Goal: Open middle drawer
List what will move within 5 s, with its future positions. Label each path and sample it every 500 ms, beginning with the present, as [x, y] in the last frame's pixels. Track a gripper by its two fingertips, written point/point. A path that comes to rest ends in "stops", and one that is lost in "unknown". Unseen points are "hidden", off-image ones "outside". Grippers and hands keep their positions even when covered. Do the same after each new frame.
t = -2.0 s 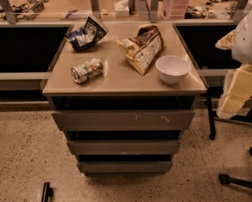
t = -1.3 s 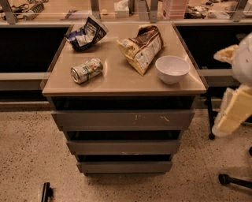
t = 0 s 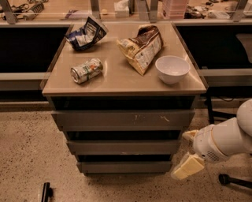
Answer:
robot gripper: [183, 135]/[173, 176] [178, 145]/[173, 163] [175, 152]/[175, 155] [169, 154]/[169, 157] [156, 155]/[156, 158] [155, 157]/[155, 159] [154, 151]/[154, 153] [157, 141]/[157, 144] [156, 136]/[157, 138] stops

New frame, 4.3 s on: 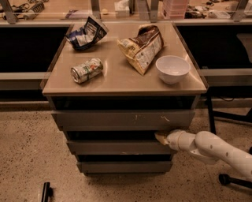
gray drawer: [124, 143] [124, 143] [124, 143] [124, 143] [124, 143] [124, 144] [124, 147] [124, 149] stops
robot gripper: [155, 133]/[156, 135] [156, 134]/[156, 136] [156, 135]/[157, 137] [156, 136]/[157, 138] [155, 136]/[156, 138] [154, 137]/[155, 139] [160, 139]/[160, 141] [167, 141]/[167, 143] stops

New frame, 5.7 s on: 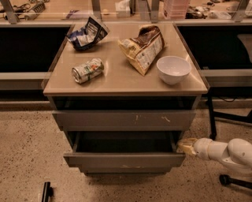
gray drawer: [124, 150] [124, 150] [124, 150] [124, 150] [124, 151] [124, 154] [124, 155] [124, 158] stops
robot gripper: [178, 142]/[178, 144] [174, 143]/[174, 145] [170, 143]/[170, 146] [163, 145]/[163, 147] [162, 147]/[162, 149] [163, 150]/[163, 153] [161, 154]/[161, 157] [161, 158]/[161, 160] stops

